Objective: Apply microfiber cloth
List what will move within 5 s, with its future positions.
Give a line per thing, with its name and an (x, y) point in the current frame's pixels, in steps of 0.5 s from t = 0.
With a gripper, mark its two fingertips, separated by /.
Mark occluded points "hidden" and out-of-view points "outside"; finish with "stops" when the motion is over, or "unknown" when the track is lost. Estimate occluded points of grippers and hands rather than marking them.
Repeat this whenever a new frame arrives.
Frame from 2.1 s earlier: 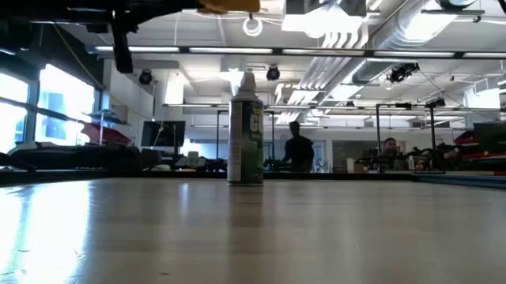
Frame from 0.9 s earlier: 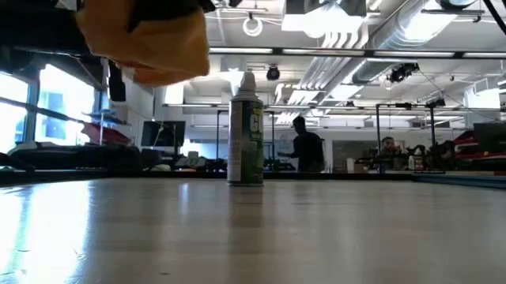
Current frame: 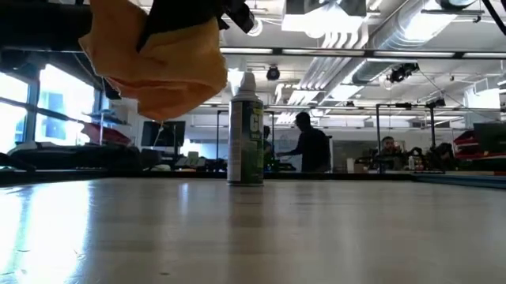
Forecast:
orange microfiber cloth: (154, 55) (137, 41) (170, 21) (160, 26) (187, 24) (137, 9) (163, 12) (193, 9) (188, 11) (183, 13) (187, 13)
black smartphone: hidden hidden (138, 59) (132, 64) (125, 53) (124, 54) (124, 53) (129, 53) (143, 56) (157, 58) (155, 37)
left gripper: (174, 36)/(172, 51) (170, 36)/(168, 52) (167, 37)/(164, 55) (166, 38)/(163, 56) (167, 31)/(164, 48) (168, 33)/(166, 50) (170, 33)/(166, 50) (171, 36)/(170, 53) (173, 41)/(177, 60) (176, 47)/(185, 67) (181, 28)/(178, 44)
right gripper: (138, 51)/(147, 44) (109, 10)/(123, 5) (157, 22)/(166, 16) (149, 30)/(158, 24) (176, 24)/(184, 20) (127, 7)/(136, 5) (151, 11)/(160, 7) (178, 0)/(187, 0) (173, 0)/(183, 0) (168, 0)/(178, 0) (171, 12)/(180, 7)

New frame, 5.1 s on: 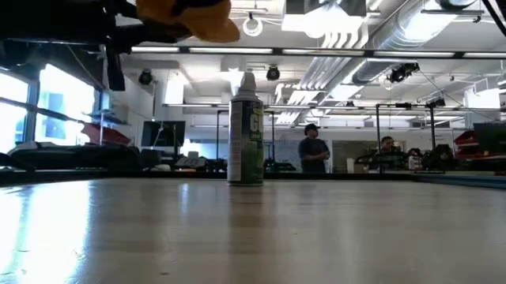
orange microfiber cloth: (188, 13) (172, 10) (168, 12) (164, 14) (168, 19) (263, 40) (359, 61) (382, 75) (355, 85) (330, 96) (314, 112)
black smartphone: (154, 33) (150, 25) (156, 32) (162, 39) hidden hidden (198, 99) (208, 115) (224, 142) (237, 167) (236, 183)
left gripper: (182, 24)/(177, 39) (179, 15)/(176, 31) (183, 21)/(180, 36) (188, 26)/(184, 42) (187, 13)/(184, 29) (204, 22)/(207, 40) (221, 31)/(230, 51) (241, 57)/(247, 78) (262, 94)/(262, 117) (271, 124)/(266, 147) (228, 129)/(226, 145)
right gripper: (172, 15)/(180, 8) (154, 0)/(164, 0) (152, 9)/(161, 6) (149, 17)/(159, 11) (153, 20)/(163, 13) (246, 43)/(253, 36) (338, 66)/(343, 59) (359, 80)/(364, 72) (334, 87)/(339, 80) (310, 96)/(316, 89) (295, 113)/(300, 106)

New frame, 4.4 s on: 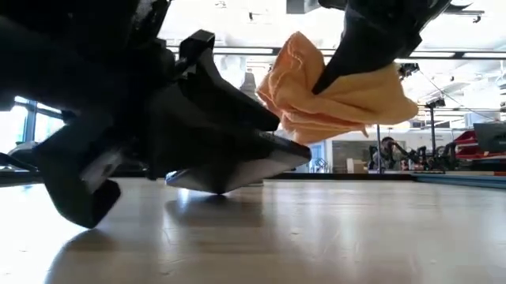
orange microfiber cloth: (334, 93) (317, 109) (301, 125) (282, 129) (263, 127) (231, 153) (216, 158) (213, 149) (213, 128) (198, 160) (206, 163)
black smartphone: (237, 164) (236, 180) (235, 195) (235, 201) (235, 201) (231, 201) (229, 202) (228, 201) (229, 200) (227, 200) (222, 201)
left gripper: (279, 123)/(274, 148) (237, 128)/(234, 146) (194, 134)/(194, 144) (182, 150)/(184, 157) (191, 174)/(193, 181) (193, 180)/(191, 189) stops
right gripper: (313, 93)/(319, 86) (298, 110)/(303, 103) (282, 127)/(288, 120) (263, 132)/(269, 125) (242, 129)/(248, 122) (212, 159)/(218, 153) (197, 170)/(204, 163) (199, 155)/(206, 148) (203, 129)/(210, 123) (180, 173)/(188, 166) (189, 174)/(196, 168)

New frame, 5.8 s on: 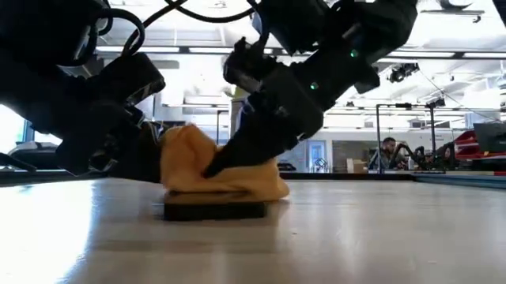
orange microfiber cloth: (221, 167) (224, 150) (221, 150) (217, 165) (225, 167) (234, 169) (237, 169) (236, 168) (227, 160) (165, 171) (175, 173)
black smartphone: (213, 203) (202, 202) (194, 202) (192, 202) (188, 202) (184, 201) (180, 201) (176, 200) (177, 200) (171, 200) (168, 200)
right gripper: (203, 177)/(210, 170) (203, 152)/(210, 146) (198, 150)/(206, 144) (194, 170)/(202, 164) (203, 172)/(210, 166) (212, 174)/(219, 168) (215, 174)/(222, 168) (214, 172)/(221, 165) (202, 161)/(209, 156) (133, 186)/(146, 177) (145, 187)/(157, 178)

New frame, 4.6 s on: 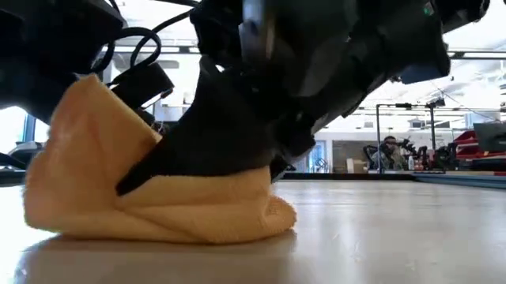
orange microfiber cloth: (150, 174) (181, 173) (212, 171) (235, 170) (255, 170) (244, 167) (235, 167) (226, 167) (214, 145) (200, 150) (201, 138)
black smartphone: (169, 200) (168, 200) (166, 200) (230, 196) (238, 196) (237, 196) (235, 196) (233, 197) (230, 198) stops
right gripper: (117, 192)/(131, 182) (153, 186)/(163, 177) (188, 179)/(195, 173) (225, 174)/(231, 170) (240, 181)/(247, 175) (224, 179)/(231, 172) (217, 181)/(224, 174) (209, 184)/(217, 176) (200, 153)/(208, 146) (182, 157)/(190, 150) (187, 140)/(195, 134)

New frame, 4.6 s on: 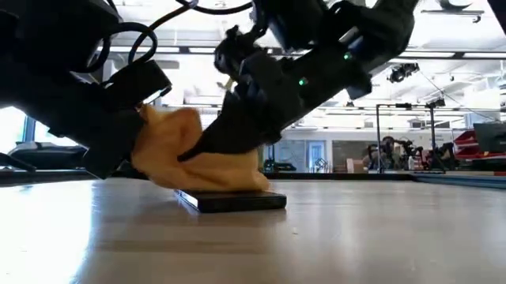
orange microfiber cloth: (198, 153) (202, 134) (207, 115) (235, 154) (217, 160) (274, 127) (331, 93) (364, 83) (380, 88) (395, 95) (414, 102)
left gripper: (201, 179)/(197, 187) (201, 179)/(197, 187) (201, 179)/(197, 187) (201, 179)/(197, 187) (202, 179)/(198, 187) (190, 127)/(187, 136) (179, 76)/(177, 84) (166, 56)/(165, 64) (152, 56)/(151, 63) (139, 53)/(138, 59) (130, 48)/(129, 54)
right gripper: (178, 159)/(186, 153) (189, 135)/(197, 129) (200, 110)/(208, 105) (221, 150)/(229, 144) (198, 170)/(206, 163) (257, 127)/(265, 121) (316, 84)/(323, 80) (350, 72)/(357, 68) (368, 80)/(375, 76) (385, 87)/(390, 83) (403, 92)/(408, 88)

